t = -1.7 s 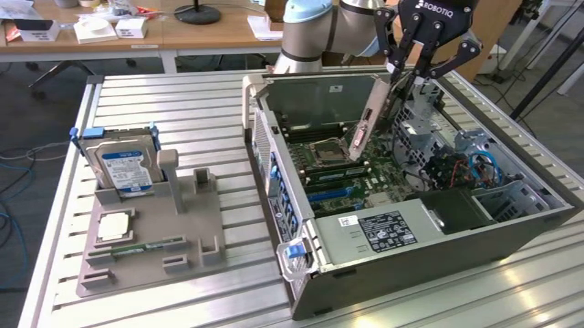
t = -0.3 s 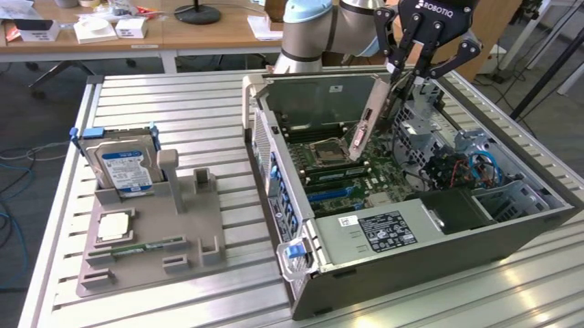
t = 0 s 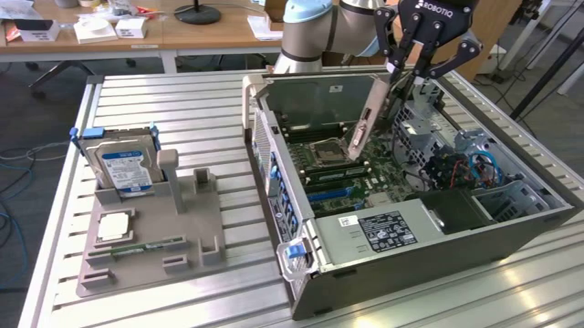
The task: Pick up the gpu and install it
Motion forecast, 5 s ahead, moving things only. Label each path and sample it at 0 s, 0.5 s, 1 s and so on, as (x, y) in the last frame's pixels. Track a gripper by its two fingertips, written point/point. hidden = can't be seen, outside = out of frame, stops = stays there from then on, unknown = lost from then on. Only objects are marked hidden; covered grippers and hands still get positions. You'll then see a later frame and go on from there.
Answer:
graphics card with metal bracket: (383, 108) (382, 106) (381, 105) (380, 103) (378, 100) (378, 97) stops

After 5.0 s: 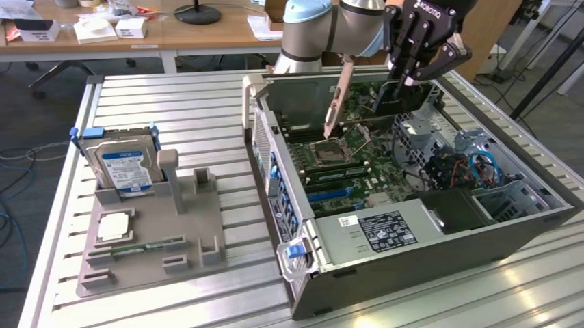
graphics card with metal bracket: (378, 96) (378, 96) (378, 97) (378, 97) (378, 98) (379, 98) (381, 99) (381, 100) (380, 103) (377, 108) (376, 110)
gripper: (391, 90)/(397, 97) (390, 90)/(397, 97) (390, 91)/(397, 98) (388, 93)/(395, 99) (388, 93)/(394, 100) (390, 93)/(396, 100) (392, 93)/(399, 100) (392, 94)/(399, 101) (390, 98)/(397, 105) (388, 103)/(394, 110) (386, 108)/(392, 115)

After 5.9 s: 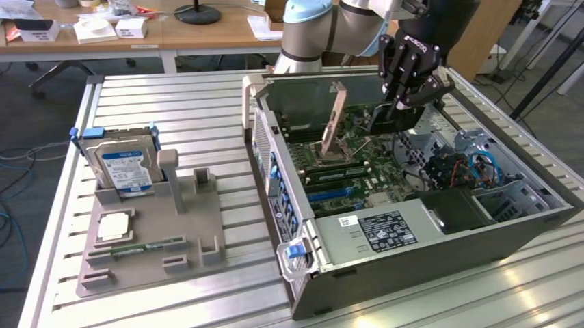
graphics card with metal bracket: (373, 116) (372, 119) (371, 122) (369, 125) (368, 127) (367, 129) (366, 131) (365, 132) (363, 136) (361, 140) (360, 144)
gripper: (385, 111)/(391, 118) (384, 114)/(390, 121) (382, 119)/(388, 126) (381, 121)/(387, 128) (380, 123)/(385, 130) (377, 126)/(382, 133) (375, 129)/(380, 135) (375, 129)/(380, 136) (374, 132)/(379, 138) (372, 136)/(377, 142) (371, 140)/(375, 146)

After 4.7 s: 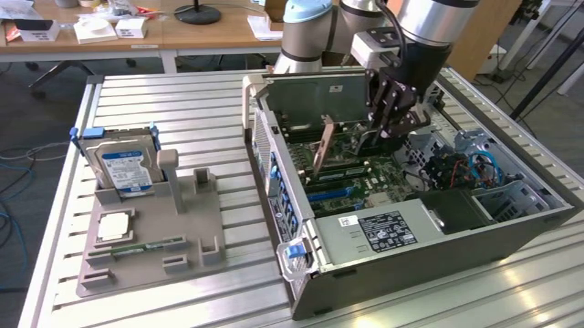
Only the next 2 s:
graphics card with metal bracket: (360, 142) (359, 145) (358, 148) (356, 151) (355, 154)
gripper: (371, 137)/(377, 144) (370, 141)/(375, 148) (368, 145)/(373, 152) stops

